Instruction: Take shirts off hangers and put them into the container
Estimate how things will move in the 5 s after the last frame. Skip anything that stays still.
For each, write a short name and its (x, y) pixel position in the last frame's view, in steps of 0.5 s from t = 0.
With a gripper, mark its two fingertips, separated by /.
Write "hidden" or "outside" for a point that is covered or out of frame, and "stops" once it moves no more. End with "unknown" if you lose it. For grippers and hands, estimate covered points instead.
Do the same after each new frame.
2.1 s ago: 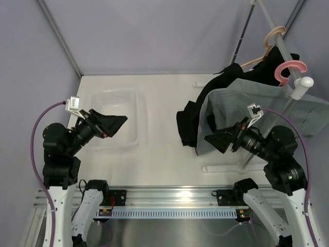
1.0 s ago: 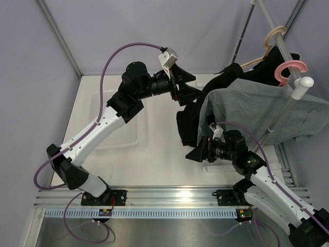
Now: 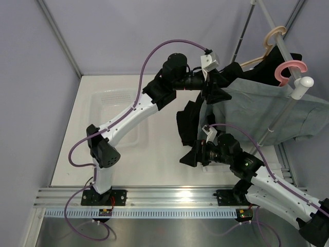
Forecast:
grey shirt: (261, 114) (261, 112) (258, 110) (249, 111) (221, 118) (192, 117) (181, 136) (181, 141) (181, 141) (182, 139) (186, 145)
pink hanger: (272, 93) (274, 90) (271, 85) (260, 84) (219, 91) (183, 94) (178, 114) (176, 119) (174, 119) (177, 117) (182, 127)
black shirt: (234, 94) (234, 94) (233, 94) (232, 94) (232, 93) (232, 90) (229, 91) (227, 92) (227, 92) (227, 92) (225, 93)
beige hanger: (262, 60) (262, 60) (262, 60) (260, 59) (259, 58) (254, 56) (255, 57) (256, 58) stops
robot's left gripper: (228, 83)/(231, 96) (233, 95)/(233, 95) (234, 97)/(234, 97) (220, 94)/(220, 95) (187, 103)/(187, 104) (152, 115)/(153, 116) (150, 134)/(151, 134) (147, 140)/(148, 141) (146, 142)/(147, 143) (144, 142)/(149, 150) (146, 148)/(147, 149)
robot's right gripper: (180, 160)/(190, 158) (179, 161)/(189, 158) (179, 161)/(189, 158) (181, 161)/(192, 159) (182, 166)/(194, 161) (165, 168)/(177, 156) (176, 111)/(191, 103) (176, 105)/(190, 97) (176, 103)/(182, 100) (181, 101)/(186, 98) (199, 93)/(199, 93)

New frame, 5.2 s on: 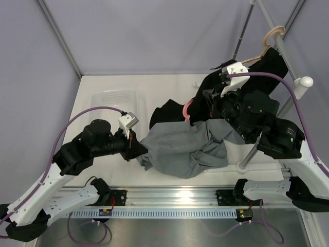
grey shirt: (187, 147) (182, 146) (180, 146) (180, 146) (181, 145) (184, 144) (184, 142) (182, 141) (184, 144) (185, 147) (187, 141)
pink hanger: (184, 131) (181, 127) (181, 126) (182, 127) (181, 125) (190, 123) (195, 121) (195, 119) (193, 120) (192, 121) (198, 115)
robot's left gripper: (147, 150)/(148, 150) (141, 150)/(142, 150) (134, 150)/(135, 151) (136, 151)/(137, 152) (135, 150)/(137, 154) (140, 153)/(141, 155) (127, 143)/(128, 143) (124, 148)/(124, 149) (134, 158)/(134, 158) (145, 154)/(145, 154) (138, 146)/(138, 146)
robot's right gripper: (205, 91)/(205, 91) (187, 116)/(194, 112) (177, 114)/(188, 109) (172, 107)/(182, 100) (178, 101)/(178, 101) (191, 100)/(191, 100) (204, 98)/(204, 98) (199, 96)/(199, 96) (189, 100)/(189, 100) (190, 101)/(190, 101) (207, 81)/(207, 81)

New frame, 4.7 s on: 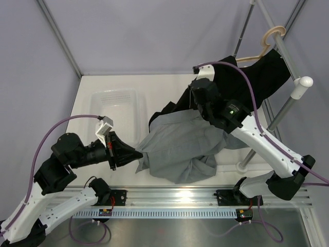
grey shirt: (186, 144) (188, 139) (197, 133) (201, 133) (198, 135) (198, 134) (190, 137) (189, 134) (193, 136) (200, 141) (200, 144)
pink hanger: (194, 116) (202, 114) (211, 109) (212, 109) (209, 110) (210, 109) (206, 110) (203, 107) (204, 103) (206, 100) (198, 111)
robot's left gripper: (142, 155)/(142, 155) (134, 142)/(134, 142) (140, 147)/(144, 152) (148, 114)/(155, 123) (151, 117)/(159, 127) (151, 124)/(152, 124) (134, 128)/(135, 129) (130, 129)/(130, 129) (145, 138)/(145, 138) (146, 144)/(146, 144) (151, 144)/(155, 149)
robot's right gripper: (195, 95)/(195, 95) (210, 86)/(210, 86) (238, 84)/(238, 84) (226, 89)/(226, 89) (220, 89)/(220, 89) (221, 89)/(221, 89) (219, 93)/(219, 93) (226, 90)/(226, 90) (230, 86)/(230, 86) (240, 80)/(240, 80) (222, 89)/(222, 89)

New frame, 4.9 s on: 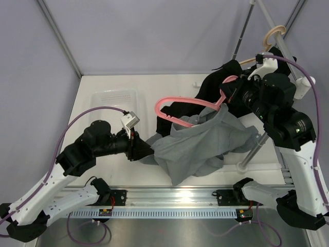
grey shirt: (200, 143) (198, 152) (198, 155) (198, 155) (198, 155) (198, 155) (198, 155) (198, 155) (198, 155) (198, 154) (196, 152)
pink hanger: (198, 109) (196, 128) (199, 128) (212, 113) (228, 96) (250, 89) (256, 90) (266, 88) (276, 85) (272, 84) (266, 85)
robot's left gripper: (151, 148)/(154, 151) (152, 127)/(156, 136) (161, 133)/(161, 133) (158, 132)/(158, 133) (174, 106)/(174, 106) (200, 92)/(200, 92) (214, 86)/(214, 87) (207, 94)/(211, 103) (152, 103)/(166, 116) (137, 127)/(150, 135) (131, 133)/(142, 140)
robot's right gripper: (224, 86)/(224, 86) (216, 102)/(216, 102) (212, 102)/(213, 101) (224, 128)/(230, 119) (198, 168)/(198, 168) (181, 168)/(181, 168) (183, 164)/(183, 164) (185, 163)/(187, 162) (184, 158)/(194, 155) (180, 150)/(197, 146) (179, 150)/(181, 150)

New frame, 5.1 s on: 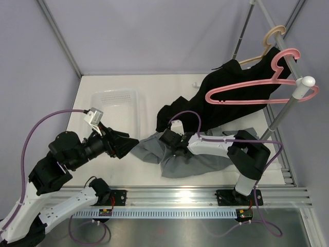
grey shirt: (195, 152) (173, 130) (161, 132) (154, 133) (156, 134) (157, 129) (128, 96) (108, 81) (101, 77) (85, 65) (113, 102)
pink hanger: (264, 85) (267, 85) (268, 85) (269, 85) (269, 84) (273, 82) (269, 84) (267, 85) (264, 83) (272, 83) (268, 84)
robot's left gripper: (129, 135)/(138, 140) (128, 142)/(137, 147) (127, 144)/(133, 159) (133, 135)/(142, 149) (150, 122)/(160, 136) (164, 120)/(164, 121) (120, 79)/(121, 79) (92, 57)/(93, 57) (83, 62)/(84, 62) (65, 49)/(66, 49) (111, 100)/(111, 100)
robot's right gripper: (179, 150)/(179, 150) (159, 103)/(159, 103) (150, 111)/(150, 111) (149, 115)/(149, 115) (145, 119)/(145, 119) (141, 123)/(145, 119) (178, 129)/(186, 117) (184, 149)/(184, 149) (186, 148)/(186, 148) (185, 151)/(185, 151) (185, 152)/(185, 152)

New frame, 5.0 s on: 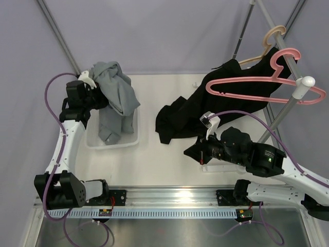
grey shirt: (114, 101) (106, 107) (115, 116) stops
pink hanger: (268, 84) (270, 83) (268, 83) (268, 83) (270, 83) (270, 83) (269, 83) (268, 83) (266, 83) (263, 84) (260, 85)
black shirt: (224, 99) (224, 99) (224, 99) (224, 99) (224, 99) (224, 99) (224, 99) (227, 96) (233, 91) (235, 89) (228, 93)
beige hanger: (260, 58) (260, 58) (260, 58) (260, 58) (260, 58) (260, 58) (260, 58) (261, 55) (265, 49) (262, 46) (245, 51)
robot's left gripper: (110, 98)/(111, 98) (100, 110)/(100, 109) (113, 129)/(114, 128) (106, 128)/(116, 121) (143, 90)/(154, 96) (185, 65)/(195, 76) (211, 55)/(218, 68) (221, 58)/(228, 70) (226, 68)/(227, 69) (223, 57)/(223, 58) (210, 62)/(210, 62)
robot's right gripper: (185, 151)/(185, 151) (187, 152)/(187, 152) (192, 151)/(192, 151) (196, 151)/(204, 145) (184, 167)/(193, 163) (181, 178)/(188, 175) (181, 177)/(188, 175) (183, 176)/(190, 174) (184, 176)/(190, 175) (185, 175)/(191, 173) (185, 172)/(193, 169)

